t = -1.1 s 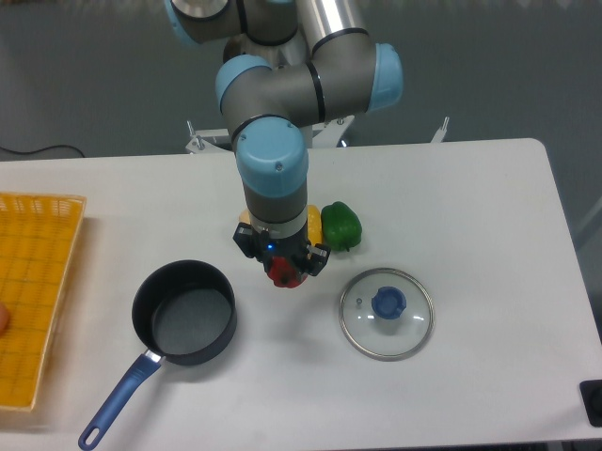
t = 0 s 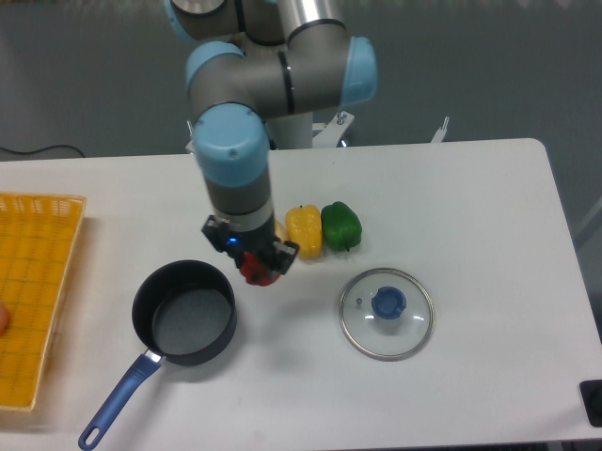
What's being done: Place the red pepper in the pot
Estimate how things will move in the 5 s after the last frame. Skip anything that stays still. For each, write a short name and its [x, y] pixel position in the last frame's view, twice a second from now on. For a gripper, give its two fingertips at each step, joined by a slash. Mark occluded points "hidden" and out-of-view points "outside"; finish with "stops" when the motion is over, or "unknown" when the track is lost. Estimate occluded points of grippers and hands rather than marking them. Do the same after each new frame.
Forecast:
red bell pepper: [260, 268] [224, 272] [198, 286] [192, 299] [191, 304] [191, 307] [192, 309] [192, 310] [192, 311] [193, 312] [195, 319]
gripper: [270, 274]/[249, 267] [225, 280]/[205, 270] [200, 297]/[181, 287] [187, 315]/[168, 306] [188, 317]/[170, 309] [189, 319]/[170, 311] [190, 325]/[172, 317] [191, 325]/[174, 317] [192, 326]/[172, 316] [194, 326]/[170, 315] [195, 326]/[167, 313]

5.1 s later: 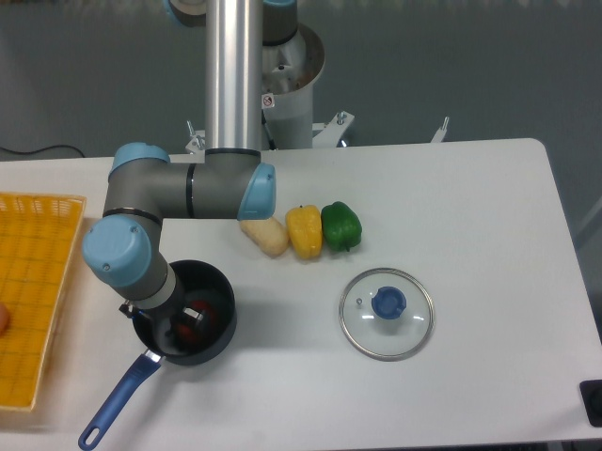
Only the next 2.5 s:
gripper: [196, 327]/[167, 313] [199, 327]/[157, 305] [204, 309]/[158, 287] [242, 295]/[201, 264] [286, 293]/[261, 247] [324, 292]/[303, 244]

